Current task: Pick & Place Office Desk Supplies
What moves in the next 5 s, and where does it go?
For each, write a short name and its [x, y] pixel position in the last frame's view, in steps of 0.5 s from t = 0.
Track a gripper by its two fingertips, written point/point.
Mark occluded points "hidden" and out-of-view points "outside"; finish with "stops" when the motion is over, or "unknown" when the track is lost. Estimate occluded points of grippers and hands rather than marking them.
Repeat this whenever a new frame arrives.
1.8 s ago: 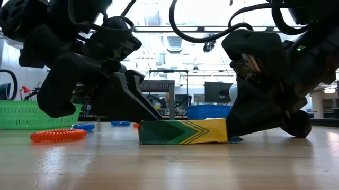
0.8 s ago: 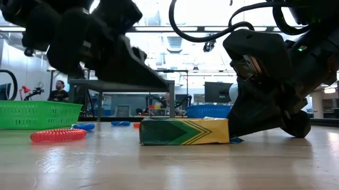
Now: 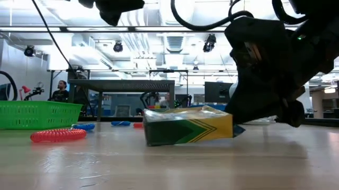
yellow and green Crayola box: [189, 126] [202, 105] [235, 81] [292, 59] [333, 40] hidden hidden hidden hidden hidden hidden
robot's left gripper: [144, 3]/outside outside outside outside outside outside outside outside outside outside outside
robot's right gripper: [220, 123]/[220, 123] [229, 82]/[229, 82] [247, 50]/[247, 50] [285, 25]/[285, 25] outside outside outside outside outside outside outside

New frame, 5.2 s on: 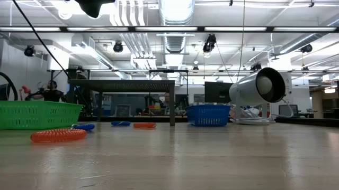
robot's right gripper: outside outside outside outside outside outside outside outside [234, 17]/[232, 22] [219, 14]/[217, 20] [202, 27]/[203, 31]

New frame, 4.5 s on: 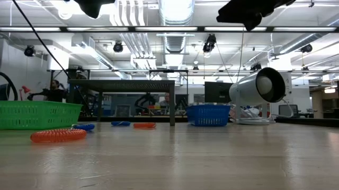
robot's left gripper: outside outside [115, 1]/outside [115, 2]/outside [113, 6]/outside [113, 6]/outside outside [118, 39]/[117, 32] [137, 78]/[137, 77] [146, 105]/[148, 106] [147, 113]/[149, 115]
robot's right gripper: [219, 14]/[217, 20] [202, 27]/[203, 31] [175, 60]/[176, 62] [170, 51]/[172, 54] [179, 39]/[180, 42] [184, 38]/[184, 41] stops

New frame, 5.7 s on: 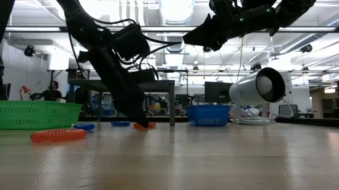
orange spiral wrist coil: [145, 125] [144, 125] [142, 123] [142, 114] [135, 91] [107, 77] [65, 84] [42, 94] [33, 99] hidden hidden
robot's left gripper: [146, 124]/[147, 127] [145, 126]/[146, 128] [145, 127]/[145, 127] [149, 114]/[149, 114] [141, 88]/[141, 88] [112, 70]/[113, 69] [70, 84]/[72, 84] [47, 90]/[49, 90] [41, 103]/[43, 103] [36, 117]/[38, 117] [35, 117]/[41, 117]

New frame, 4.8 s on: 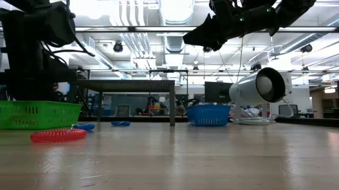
robot's left gripper: [35, 117]/[38, 117] [34, 118]/[43, 118] [33, 115]/[41, 115] [68, 86]/[75, 85] [106, 79]/[114, 77] [122, 98]/[131, 98] [118, 106]/[127, 108] [121, 107]/[129, 110] [121, 116]/[128, 120] [117, 121]/[124, 125] [118, 122]/[124, 126]

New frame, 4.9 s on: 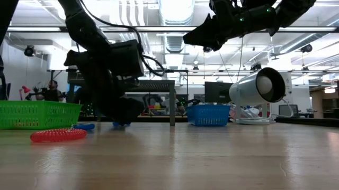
blue spiral wrist coil: [122, 123] [122, 123] [123, 123] [123, 123] [123, 123] [124, 123] [127, 123] [130, 124] [132, 126] [134, 128] [136, 129]
robot's left gripper: [118, 122]/[124, 125] [118, 124]/[124, 127] [121, 129]/[127, 131] [126, 127]/[131, 129] [127, 104]/[133, 107] [118, 116]/[125, 118] [124, 123]/[130, 125] [126, 127]/[132, 128] [128, 129]/[134, 130] [139, 118]/[144, 120] [155, 88]/[160, 89]

